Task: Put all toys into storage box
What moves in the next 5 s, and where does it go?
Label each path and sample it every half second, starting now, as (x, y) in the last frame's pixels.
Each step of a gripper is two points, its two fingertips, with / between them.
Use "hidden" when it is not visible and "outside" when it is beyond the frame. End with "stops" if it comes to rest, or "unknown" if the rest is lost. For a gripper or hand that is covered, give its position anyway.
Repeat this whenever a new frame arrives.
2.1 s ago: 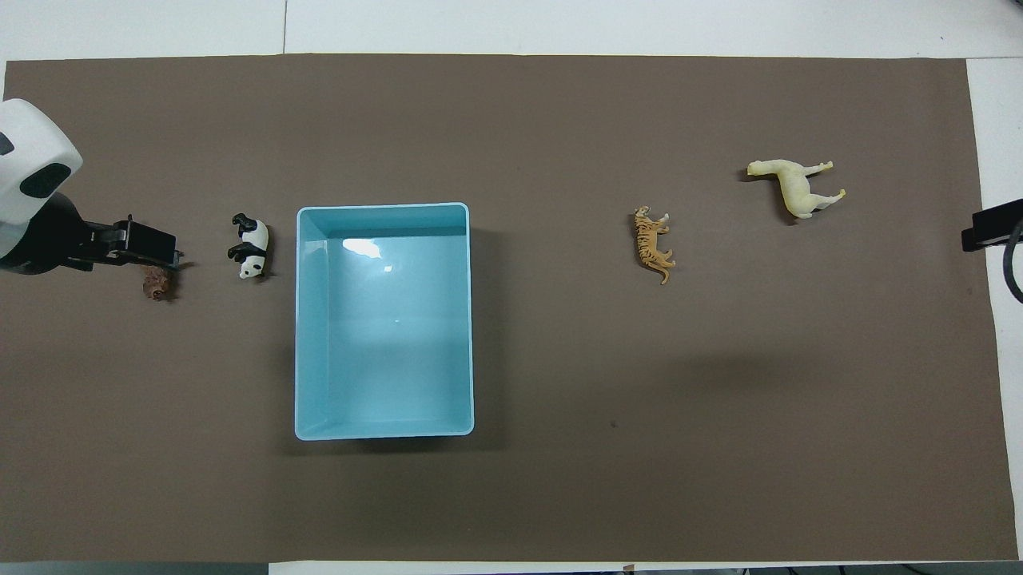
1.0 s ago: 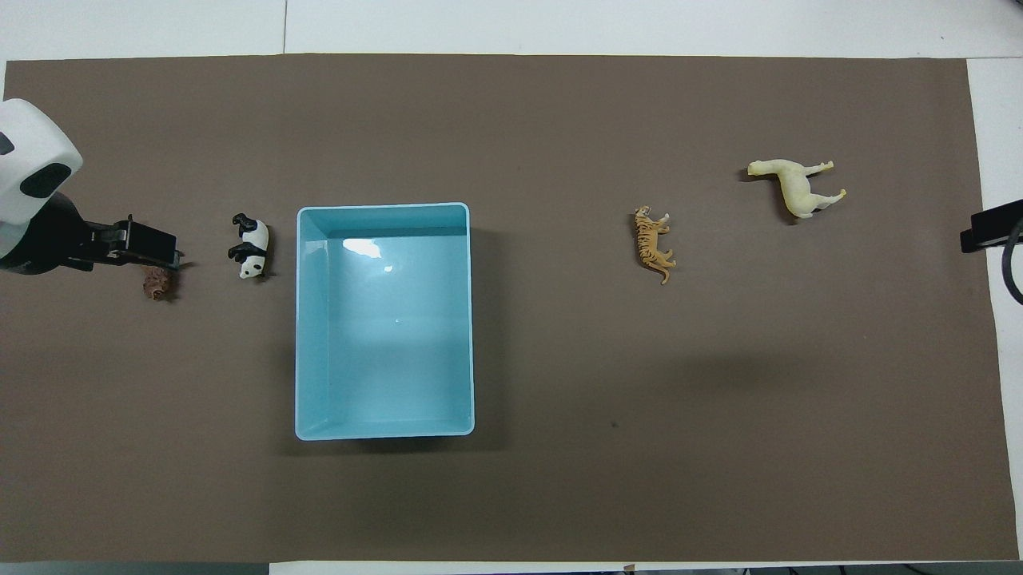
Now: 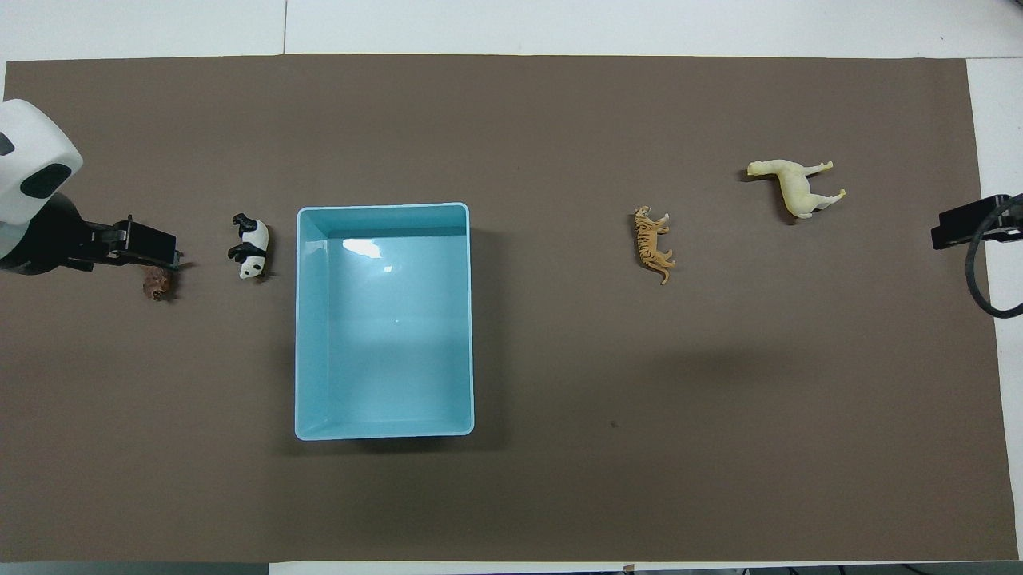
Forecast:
robot's left gripper: (169, 259)/(88, 260) (168, 259)/(87, 260) (166, 259)/(85, 260) (166, 257)/(89, 263) (230, 249)/(168, 255) (249, 244)/(191, 249) (273, 257)/(219, 262) (270, 249)/(225, 254) (271, 248)/(226, 253) (267, 248)/(232, 252) (264, 243)/(232, 247)
robot's right gripper: outside/(942, 238) outside/(934, 238) (1007, 234)/(923, 237) (924, 212)/(854, 217) (895, 201)/(830, 206) (877, 200)/(816, 206) (858, 180)/(800, 195) (838, 174)/(784, 195) (830, 170)/(777, 192) (826, 170)/(773, 192) (825, 177)/(774, 198)

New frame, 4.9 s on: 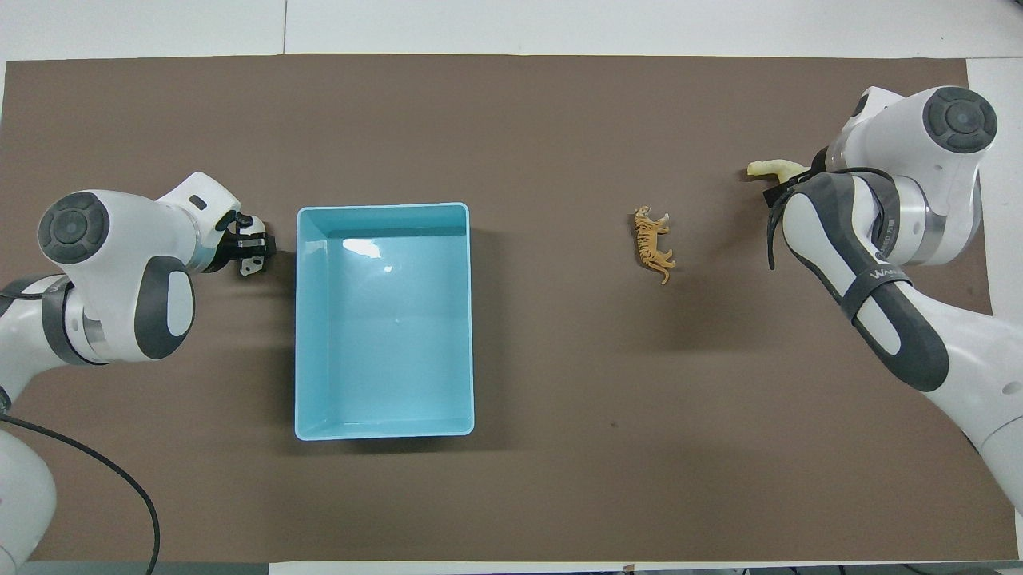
toy panda: (251, 243) (244, 235) (215, 220) (322, 278) (425, 334) (425, 334) (425, 334) (425, 334) hidden hidden (430, 332)
cream toy llama: (796, 185) (796, 185) (797, 185) (830, 172) (859, 160) (789, 161) (578, 209) (427, 261) (384, 291) hidden (371, 342)
robot's left gripper: (264, 244)/(232, 248) (249, 233)/(214, 238) (286, 231)/(246, 245) (391, 310)/(355, 324) (373, 291)/(309, 317) (192, 244)/(124, 260) (145, 226)/(89, 256) (153, 225)/(108, 260) (165, 232)/(121, 267) (165, 237)/(123, 271) (162, 245)/(134, 268)
robot's right gripper: (825, 177)/(773, 197) (809, 185)/(778, 195) (807, 183)/(784, 190) (847, 159)/(821, 166) (868, 162)/(840, 170) (802, 170)/(771, 176) (590, 223)/(558, 224) (433, 278)/(404, 280) (405, 317)/(378, 315) (455, 337)/(391, 324) (620, 214)/(548, 202)

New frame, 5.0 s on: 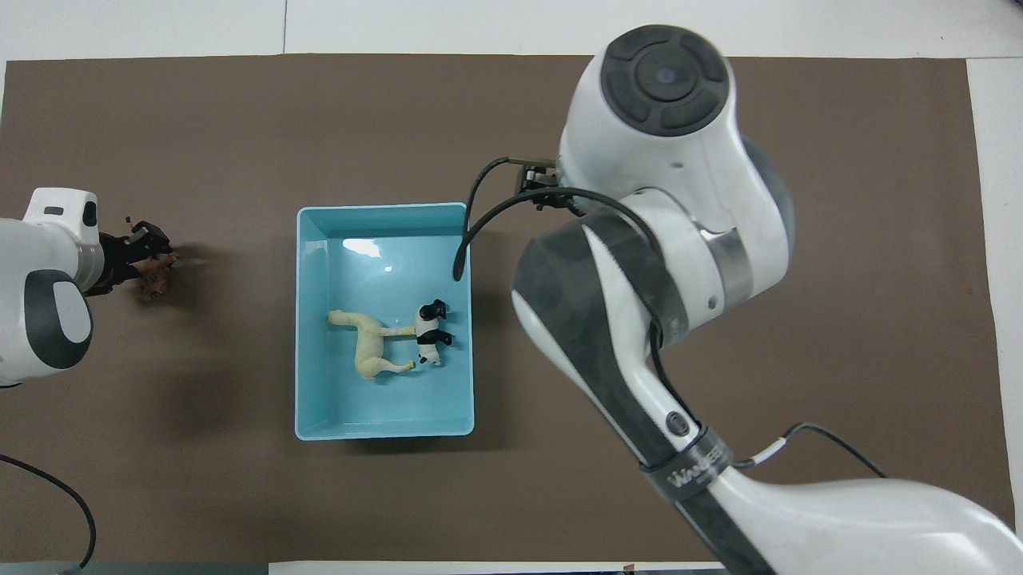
brown toy lion: (152, 267) (161, 247) (262, 269) (360, 286) (377, 281) stops
orange toy tiger: hidden (652, 243) (652, 243) (652, 243) (652, 243) (654, 243) (656, 244) (656, 238) (649, 203) hidden hidden
robot's left gripper: (161, 245)/(135, 267) (168, 230)/(153, 242) (287, 240)/(270, 254) (355, 280)/(333, 298) (356, 268)/(302, 308) (246, 280)/(173, 312) (201, 287)/(121, 305) (180, 289)/(98, 301) (152, 302)/(68, 307) (124, 295)/(34, 295) (107, 295)/(17, 297)
robot's right gripper: (625, 212)/(553, 201) (676, 233)/(616, 231) (679, 242)/(623, 242) (676, 240)/(621, 240) (681, 242)/(627, 241) (675, 245)/(631, 244) (661, 244)/(641, 244) (658, 226)/(636, 226) (587, 208)/(561, 206) (423, 272)/(398, 268) (411, 319)/(381, 315)

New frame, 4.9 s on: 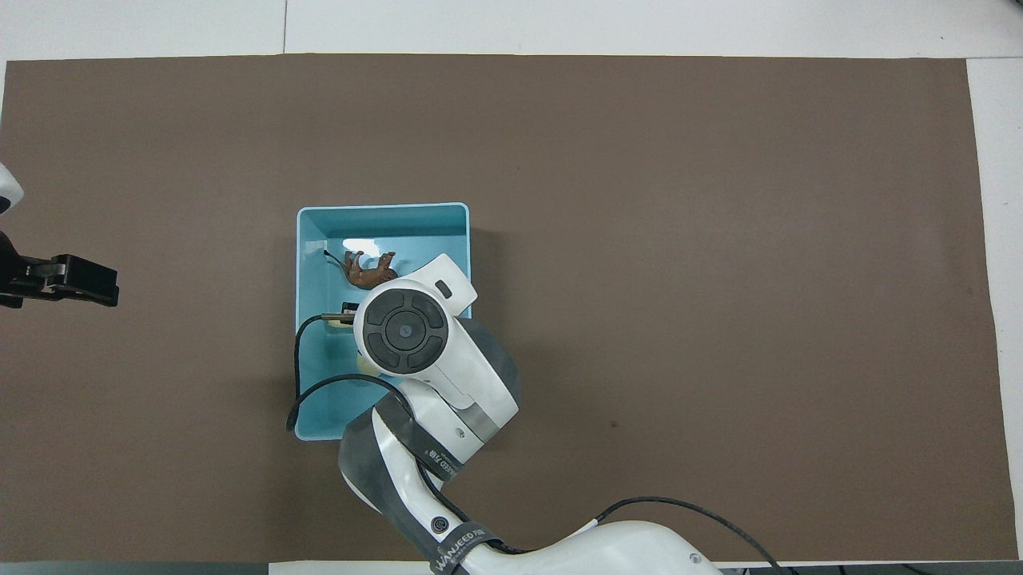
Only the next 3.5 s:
robot's left gripper: (106, 295)/(17, 297) (110, 294)/(20, 296) (120, 297)/(31, 297) (139, 279)/(55, 279) (127, 272)/(40, 273) (128, 272)/(41, 272) (136, 251)/(48, 249) (153, 242)/(64, 236)
robot's right gripper: (411, 316)/(384, 314) (445, 312)/(385, 290) (668, 190)/(601, 180) (870, 151)/(797, 154) (986, 197)/(909, 190) (1015, 258)/(931, 256) (1019, 252)/(928, 254) (1012, 243)/(925, 238)

